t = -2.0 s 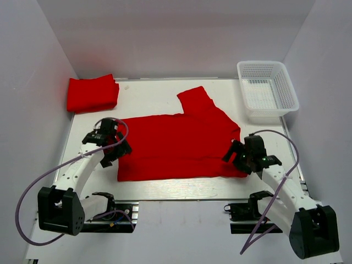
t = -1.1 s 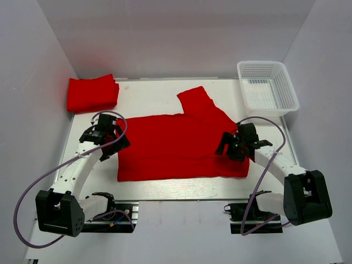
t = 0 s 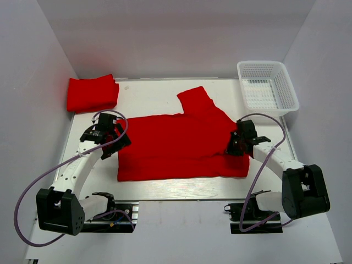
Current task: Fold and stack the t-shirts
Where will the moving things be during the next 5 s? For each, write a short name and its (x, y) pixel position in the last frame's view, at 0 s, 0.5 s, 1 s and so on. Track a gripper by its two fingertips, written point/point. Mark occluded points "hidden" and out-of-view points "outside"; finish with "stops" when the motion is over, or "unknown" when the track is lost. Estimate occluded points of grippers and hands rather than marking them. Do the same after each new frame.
robot's left gripper: (111, 154)/(127, 145) (111, 154)/(128, 145) (112, 154)/(129, 145) (113, 154)/(129, 145) (114, 154)/(130, 145) (115, 153)/(131, 145) (115, 154)/(132, 146) (115, 153)/(132, 145) (115, 154)/(132, 145) (114, 142)/(130, 134) (108, 133)/(123, 124)
robot's right gripper: (225, 152)/(225, 152) (221, 143)/(221, 143) (216, 136)/(216, 136) (214, 137)/(216, 137) (213, 137)/(222, 138) (213, 139)/(220, 140) (216, 138)/(216, 138) (211, 131)/(211, 131) (206, 128)/(207, 128) (187, 108)/(202, 108) (189, 85)/(203, 86)

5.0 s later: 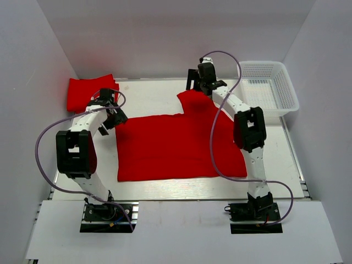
red t-shirt: (183, 142) (183, 142) (183, 142) (183, 142) (183, 142) (184, 143) (183, 145) (183, 147) (183, 151) stops
robot's left gripper: (108, 133)/(123, 124) (108, 132)/(121, 123) (110, 129)/(123, 120) (111, 127)/(123, 119) (120, 121)/(120, 121) (121, 119)/(121, 119) (122, 119)/(122, 119) (119, 122)/(119, 122) (118, 125)/(118, 125) stops
robot's right gripper: (189, 85)/(203, 86) (192, 83)/(206, 84) (193, 86)/(206, 86) (196, 88)/(200, 88) (198, 89)/(198, 89) (203, 88)/(203, 88) (210, 96)/(210, 96) (221, 110)/(221, 110) (229, 126)/(229, 126) (232, 135)/(232, 135) (233, 135)/(233, 135)

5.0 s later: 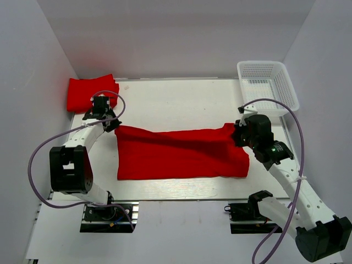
red t-shirt: (183, 153) (185, 155) (185, 155) (185, 155) (185, 155) (184, 155) (184, 154) (179, 149) (167, 141) stops
robot's left gripper: (117, 126)/(117, 126) (118, 138)/(118, 138) (106, 153)/(119, 142) (107, 133)/(121, 121) (130, 154)/(144, 146) (123, 151)/(137, 142) (132, 148)/(147, 142) (136, 160)/(151, 154) (149, 170)/(165, 166) (147, 135)/(165, 134) (125, 147)/(142, 142)
robot's right gripper: (233, 135)/(233, 135) (231, 145)/(231, 145) (223, 161)/(230, 161) (216, 154)/(231, 156) (211, 149)/(226, 152) (213, 150)/(229, 154) (214, 148)/(230, 153) (200, 125)/(214, 128) (176, 100)/(187, 101) (176, 92)/(190, 91) (168, 118)/(183, 118)

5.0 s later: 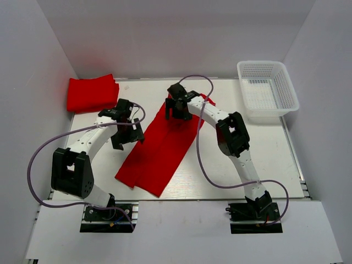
red t-shirt: (167, 141) (176, 134) (186, 120) (186, 120) (186, 120) (186, 121) (186, 124) (186, 126) (188, 123) (189, 117) (190, 115)
robot's left gripper: (124, 148)/(141, 143) (123, 147)/(139, 140) (128, 148)/(144, 143) (134, 147)/(150, 145) (137, 158)/(153, 158) (142, 155)/(153, 155) (156, 155)/(156, 155) (153, 167)/(153, 167) (159, 149)/(159, 149) (166, 131)/(166, 131) (168, 117)/(168, 117)
robot's right gripper: (169, 119)/(184, 120) (186, 115)/(201, 116) (188, 101)/(202, 99) (190, 116)/(206, 115) (185, 158)/(201, 160) (183, 163)/(195, 165) (188, 166)/(188, 166) (192, 175)/(192, 175) (192, 165)/(192, 165) (198, 145)/(198, 145) (204, 135)/(204, 135)

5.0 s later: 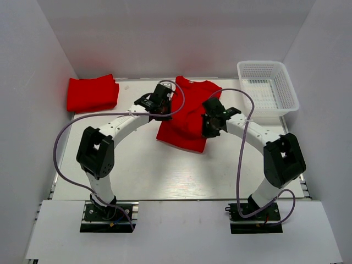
robot's left gripper: (168, 118)/(168, 118) (169, 111)/(169, 111) (171, 108)/(171, 108) (172, 103)/(172, 103) (163, 104)/(178, 105) (157, 99)/(173, 100) (136, 131)/(153, 129) (129, 143)/(147, 140) stops
robot's right gripper: (203, 137)/(203, 137) (206, 128)/(206, 128) (206, 123)/(206, 123) (208, 121)/(208, 121) (204, 115)/(211, 116) (199, 115)/(214, 115) (178, 126)/(191, 123) (177, 117)/(191, 115) (182, 110)/(195, 106) (184, 116)/(195, 106) (191, 103)/(204, 96)

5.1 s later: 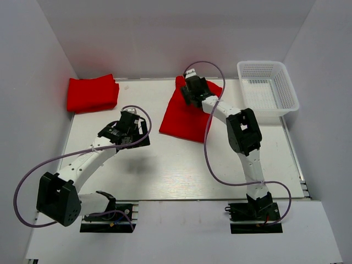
red t-shirt: (190, 111) (190, 111) (190, 111) (191, 111) (190, 112) (186, 123) (181, 134) (181, 127) (181, 124) (181, 122) (181, 120)
robot's left gripper: (129, 145)/(147, 142) (138, 135)/(155, 133) (148, 130)/(164, 130) (155, 129)/(165, 130) (164, 130)/(164, 130) (159, 145)/(159, 145) (156, 144)/(156, 144) (155, 120)/(155, 120) (156, 110)/(156, 110) (157, 102)/(157, 102) (159, 101)/(159, 101)
robot's right gripper: (192, 98)/(206, 93) (197, 116)/(213, 115) (198, 137)/(212, 141) (197, 138)/(209, 141) (202, 139)/(203, 139) (204, 155)/(204, 155) (206, 157)/(206, 157) (207, 132)/(207, 132) (207, 119)/(207, 119) (207, 113)/(207, 113) (206, 112)/(206, 112)

